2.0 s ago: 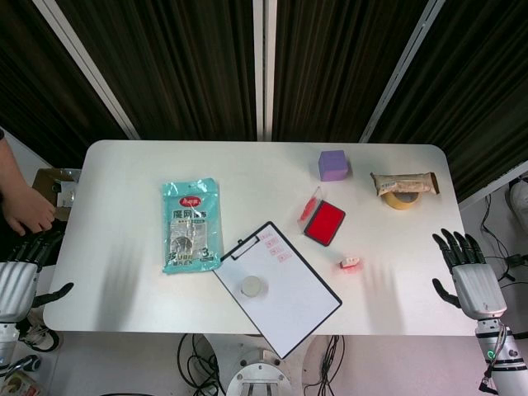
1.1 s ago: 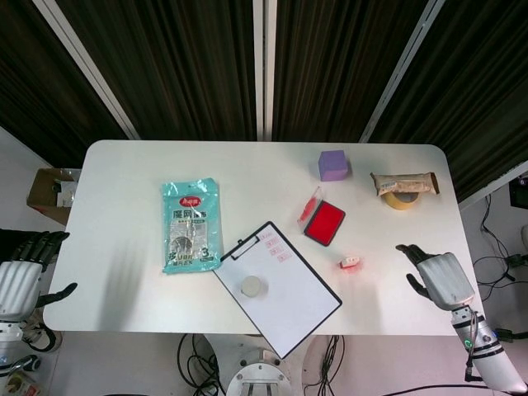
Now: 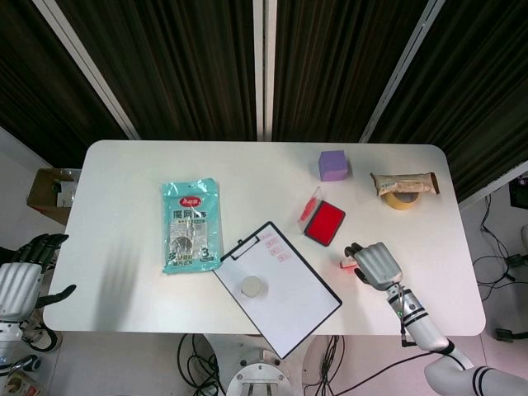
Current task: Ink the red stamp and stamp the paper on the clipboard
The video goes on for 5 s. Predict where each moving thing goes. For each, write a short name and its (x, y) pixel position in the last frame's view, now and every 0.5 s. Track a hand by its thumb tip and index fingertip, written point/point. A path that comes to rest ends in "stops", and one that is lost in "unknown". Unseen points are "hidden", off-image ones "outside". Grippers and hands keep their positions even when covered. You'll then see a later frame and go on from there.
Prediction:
small red and white stamp: (350, 263) (350, 263) (349, 263) (346, 248) (337, 226) (333, 222) (328, 221) (328, 221) (326, 222) (320, 227) (310, 256)
right robot hand: (356, 270)/(346, 253) (352, 267)/(344, 253) (351, 266)/(345, 257) (347, 252)/(343, 243) (337, 230)/(332, 219) (334, 226)/(328, 216) (328, 225)/(323, 215) (327, 226)/(322, 215) (326, 226)/(321, 215) (322, 231)/(316, 221) (313, 260)/(307, 250)

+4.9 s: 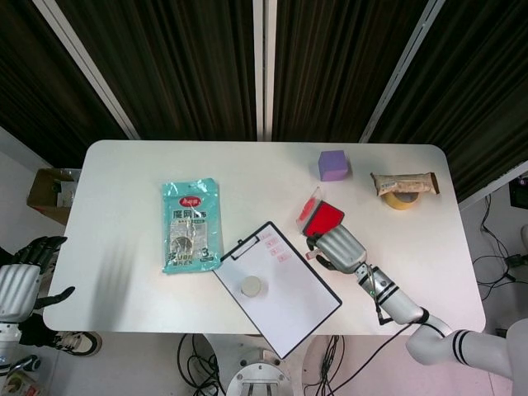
small red and white stamp: (314, 253) (295, 265) (292, 264) (292, 263) (290, 263) (290, 263) (290, 263) (294, 261) (313, 252) (342, 252) (357, 259)
right robot hand: (318, 257)/(311, 248) (296, 268)/(290, 259) (294, 267)/(287, 259) (292, 265)/(286, 257) (291, 265)/(284, 258) (291, 266)/(284, 258) (291, 267)/(284, 259) (295, 266)/(288, 258) (314, 257)/(308, 248) (342, 256)/(337, 247) (357, 263)/(352, 255)

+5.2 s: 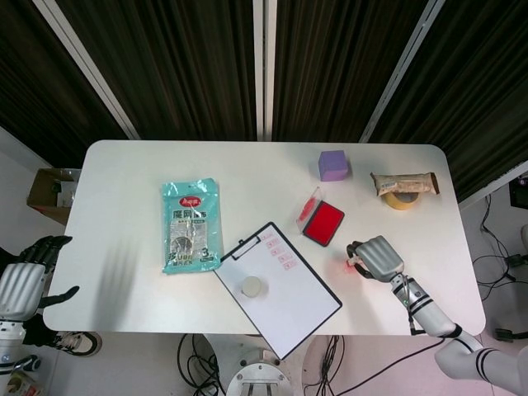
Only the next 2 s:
right robot hand: (356, 265)/(351, 257) (352, 266)/(347, 258) (353, 268)/(348, 260) (354, 271)/(344, 257) (379, 270)/(362, 242)

